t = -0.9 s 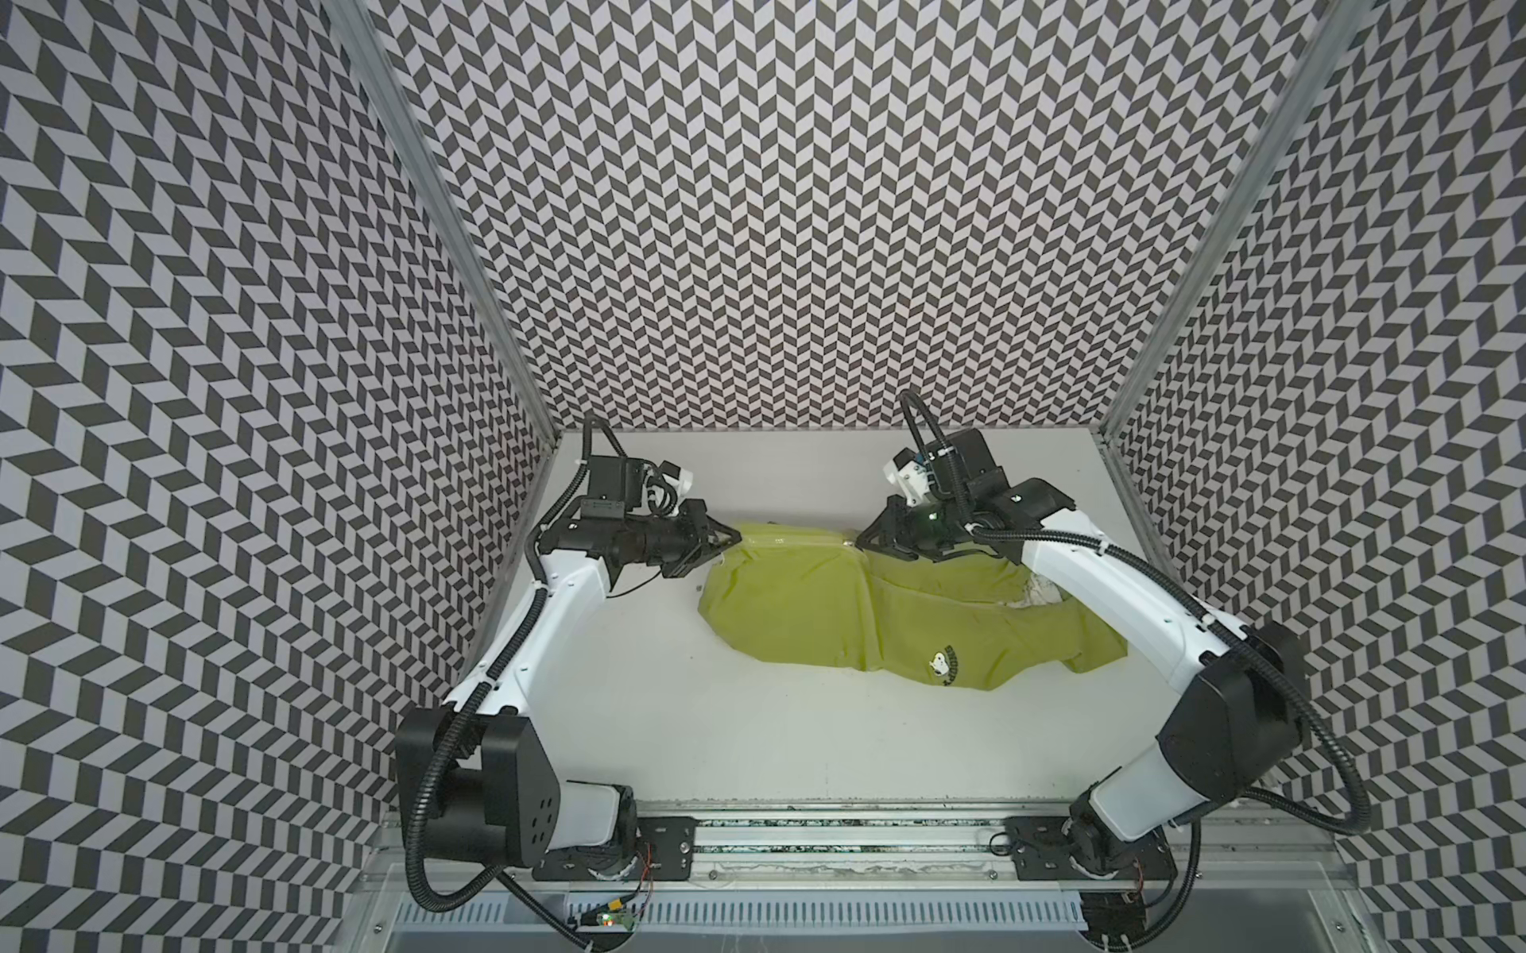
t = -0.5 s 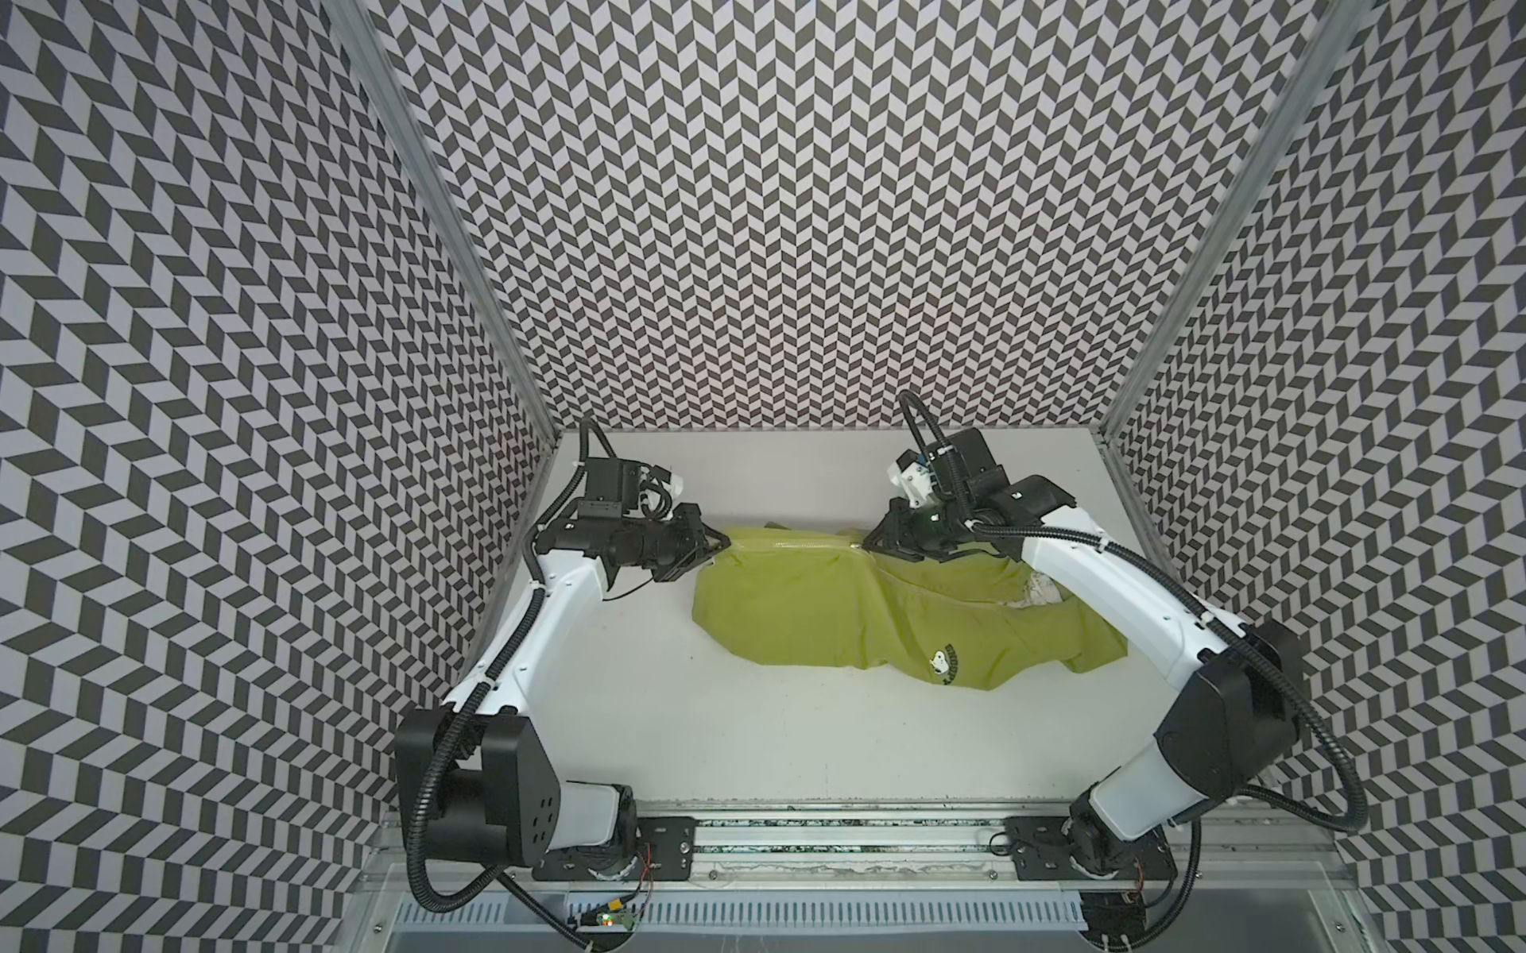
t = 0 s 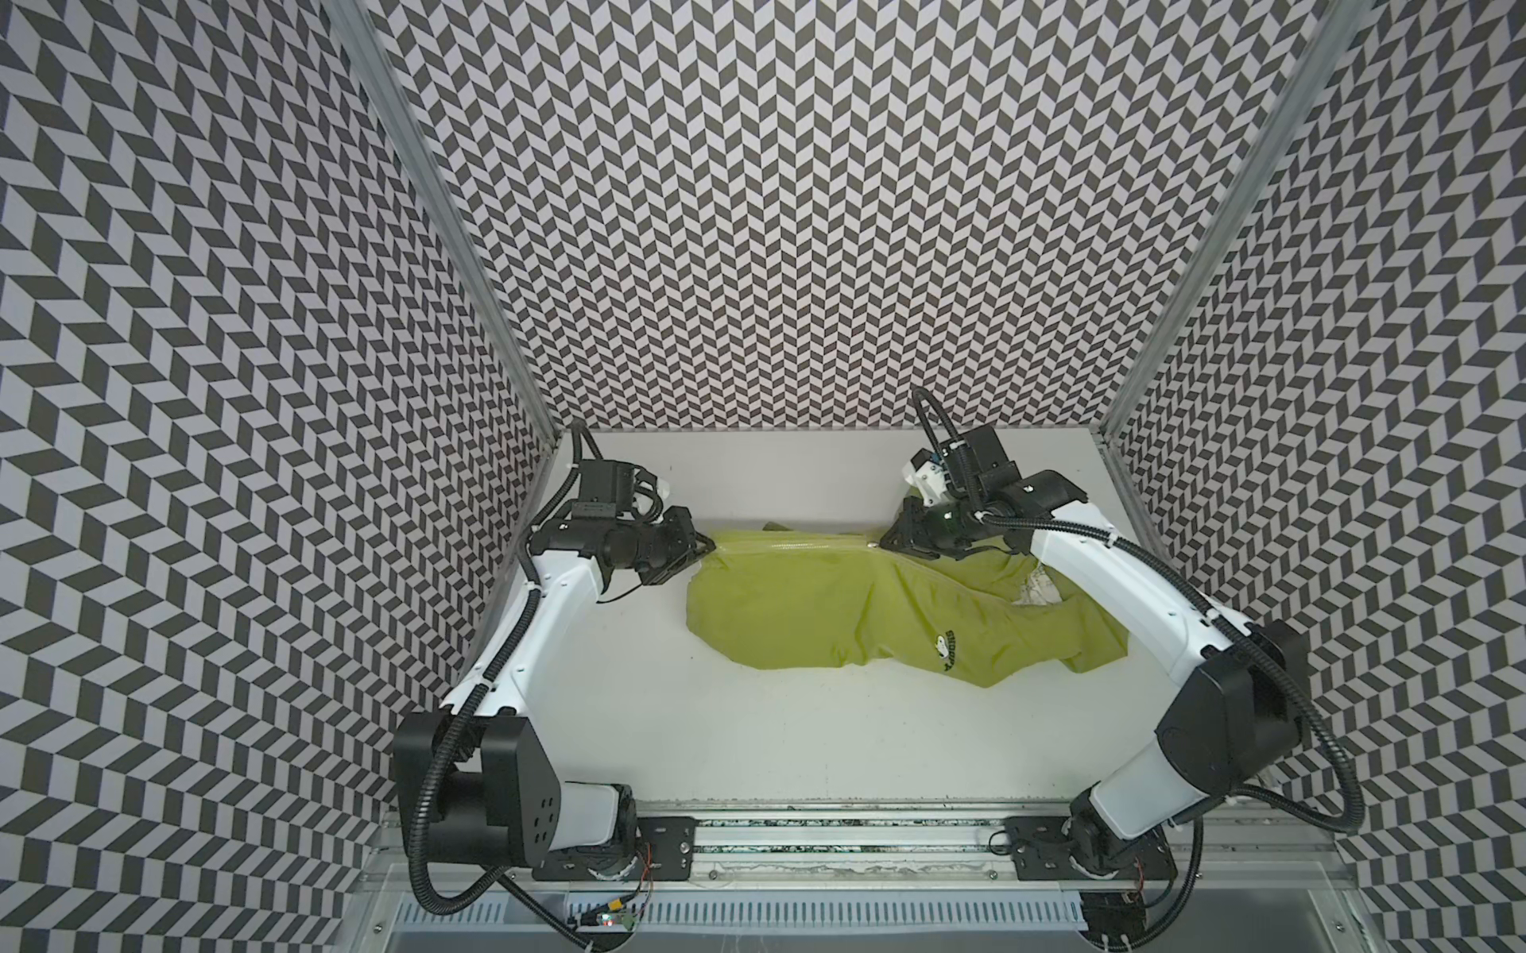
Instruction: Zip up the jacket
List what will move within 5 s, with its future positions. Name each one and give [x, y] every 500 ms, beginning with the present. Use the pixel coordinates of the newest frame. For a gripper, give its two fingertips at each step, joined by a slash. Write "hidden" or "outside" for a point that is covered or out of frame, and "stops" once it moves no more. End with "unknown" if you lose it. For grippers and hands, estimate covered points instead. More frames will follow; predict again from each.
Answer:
green jacket: [906, 591] [904, 591] [902, 589] [901, 588] [901, 588] [901, 588] [901, 588] [901, 588] [874, 512] [863, 462] [861, 508]
robot's left gripper: [711, 545]/[711, 545] [707, 545]/[707, 545] [701, 544]/[701, 544] [692, 548]/[693, 548] [689, 550]/[689, 550] [688, 553]/[688, 552] [687, 552]/[688, 552] [684, 552]/[685, 552] [677, 438]/[677, 438] [658, 363]/[659, 362] [679, 569]/[679, 569]
robot's right gripper: [883, 542]/[883, 542] [904, 539]/[904, 539] [930, 543]/[930, 543] [957, 550]/[957, 550] [987, 552]/[987, 552] [1015, 556]/[1015, 556] [1039, 563]/[1039, 563] [1050, 563]/[1050, 563] [1037, 457]/[1037, 457] [1068, 369]/[1068, 369] [1030, 570]/[1030, 570]

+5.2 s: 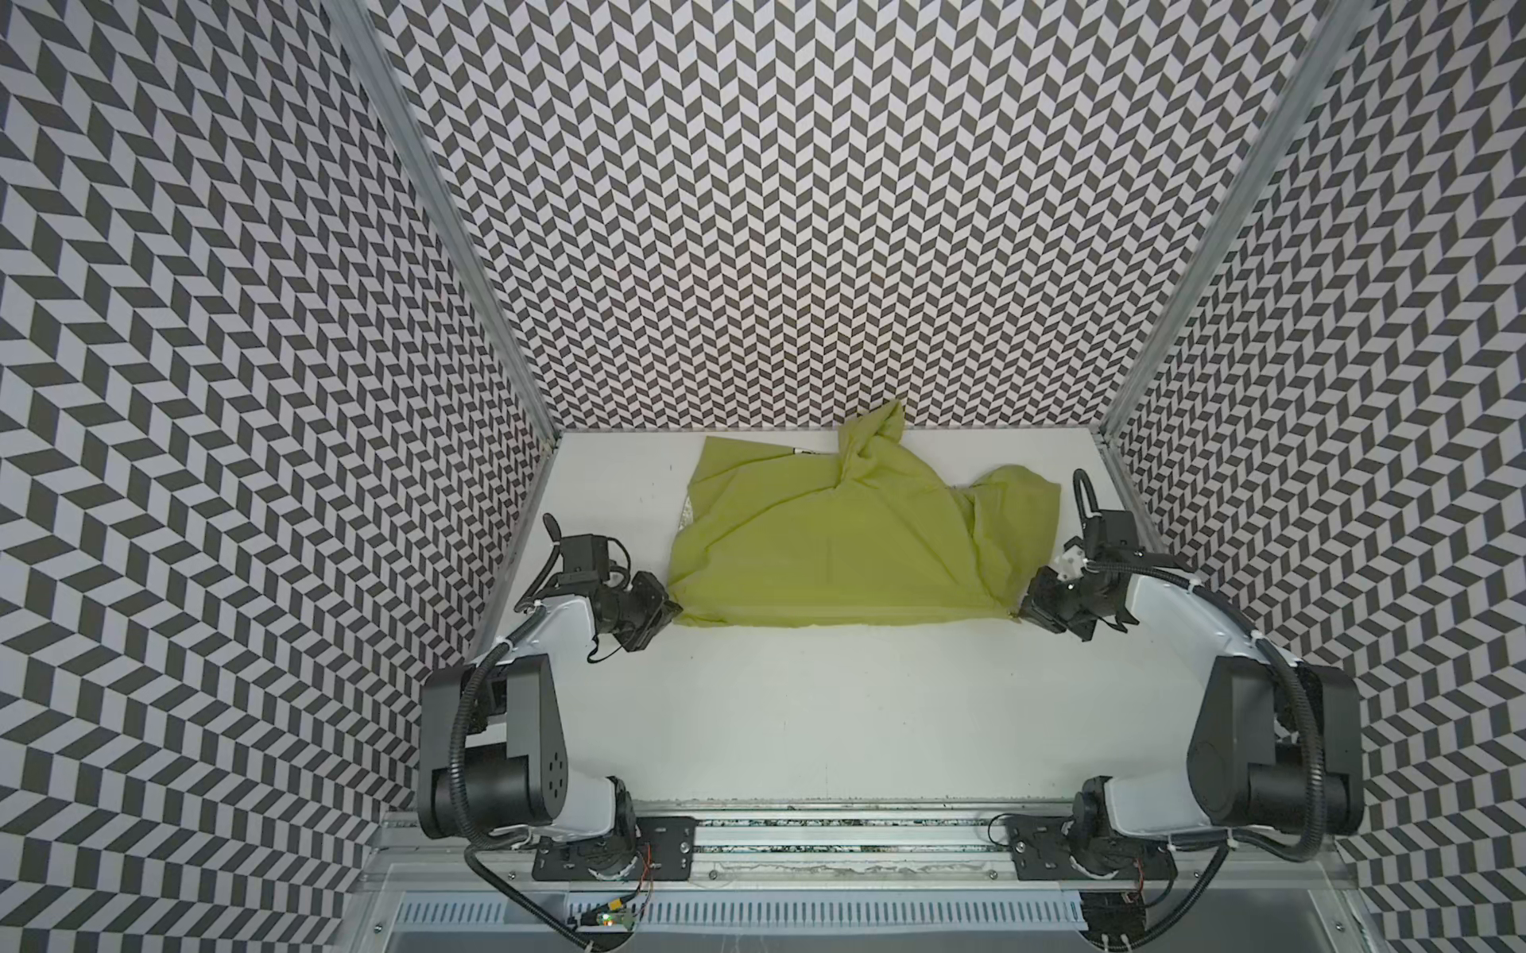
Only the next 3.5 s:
robot's left gripper: [678, 609]/[678, 609] [650, 604]/[663, 585] [582, 526]/[619, 483] [566, 475]/[625, 449] [576, 579]/[631, 558] [597, 566]/[652, 551] stops
robot's right gripper: [1024, 612]/[1024, 612] [1022, 596]/[1045, 610] [1069, 511]/[1113, 535] [1069, 515]/[1132, 539] [1037, 563]/[1097, 578] [998, 558]/[1056, 562] stops

